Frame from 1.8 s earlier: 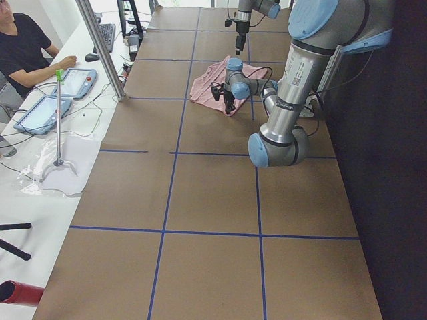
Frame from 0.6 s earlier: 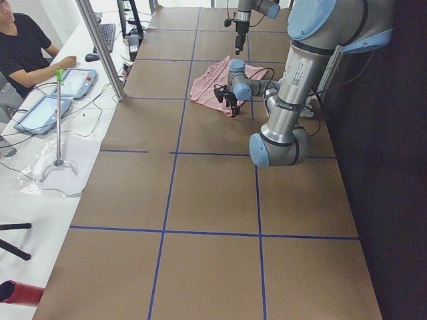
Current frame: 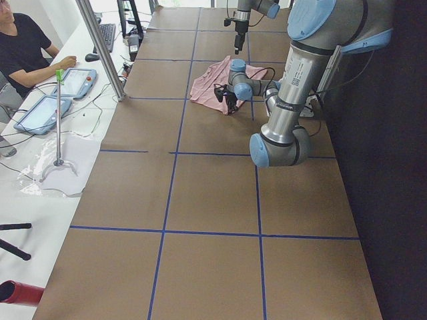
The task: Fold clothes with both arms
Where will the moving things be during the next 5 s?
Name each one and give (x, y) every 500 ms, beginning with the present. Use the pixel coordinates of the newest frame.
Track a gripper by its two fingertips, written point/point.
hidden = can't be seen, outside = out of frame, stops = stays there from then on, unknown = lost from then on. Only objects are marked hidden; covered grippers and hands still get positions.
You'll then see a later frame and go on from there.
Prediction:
pink shirt: (222, 85) (219, 89) (216, 93) (211, 96) (203, 99) (196, 101) stops
robot's left gripper: (230, 114)/(229, 113) (224, 112)/(224, 112) (204, 114)/(204, 114) (175, 115)/(175, 114) (158, 107)/(158, 107) (154, 106)/(154, 105) (157, 109)/(159, 97) (176, 113)/(178, 99) (215, 114)/(210, 100) (240, 119)/(231, 108) (241, 124)/(232, 115)
robot's right gripper: (237, 55)/(240, 52) (236, 55)/(240, 52) (235, 55)/(238, 52) (232, 55)/(236, 51) (230, 53)/(234, 50) (228, 53)/(232, 50) (227, 53)/(231, 50) (227, 53)/(231, 50) (228, 55)/(232, 52) stops

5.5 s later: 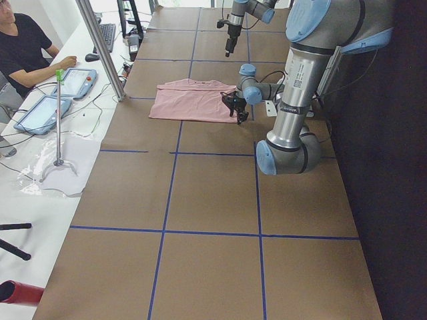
robot's left gripper: (239, 124)/(231, 116) (236, 123)/(233, 119) (235, 117)/(235, 117) (235, 112)/(235, 111) stops
robot's right gripper: (228, 58)/(232, 54) (227, 57)/(231, 53) (227, 57)/(231, 54) (230, 65)/(236, 61) (229, 80)/(237, 74) (228, 87)/(235, 80) (227, 90)/(234, 83) (228, 90)/(235, 84) (229, 90)/(234, 86) (231, 89)/(232, 88) (231, 89)/(231, 89)

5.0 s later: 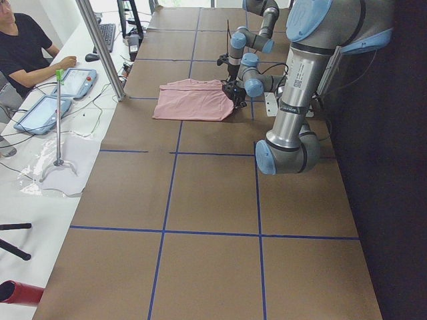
pink shirt: (195, 101) (199, 100) (203, 100) (210, 100) (212, 102) (207, 104) (204, 104) (197, 102) (193, 101) stops
robot's left gripper: (235, 110)/(235, 109) (235, 109)/(235, 109) (240, 106)/(240, 105) (255, 99)/(255, 99) (249, 99)/(248, 99) (231, 100)/(231, 100) (223, 101)/(223, 101) (181, 110)/(180, 109) (165, 119)/(160, 107) (163, 117)/(160, 103) (146, 127)/(149, 112)
robot's right gripper: (231, 89)/(231, 89) (231, 88)/(231, 88) (234, 85)/(234, 84) (242, 83)/(242, 83) (238, 81)/(239, 80) (225, 80)/(225, 80) (217, 80)/(218, 79) (184, 84)/(185, 84) (164, 80)/(172, 76) (156, 63)/(165, 58) (166, 35)/(171, 29)

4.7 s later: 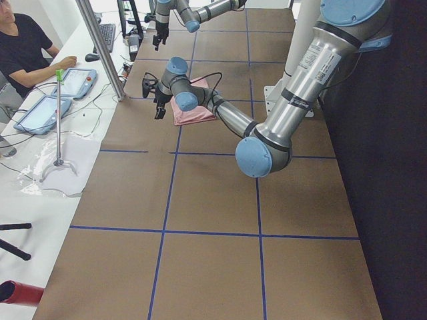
robot's left gripper: (158, 119)/(157, 104) (141, 139)/(146, 123) (133, 180)/(147, 164) (154, 215)/(168, 196) (163, 231)/(176, 212) (171, 235)/(183, 214) (173, 234)/(184, 213) stops
robot's right gripper: (157, 53)/(164, 48) (174, 25)/(177, 19) (198, 12)/(198, 7) (208, 7)/(207, 2) (211, 9)/(211, 3) (214, 10)/(215, 5) stops

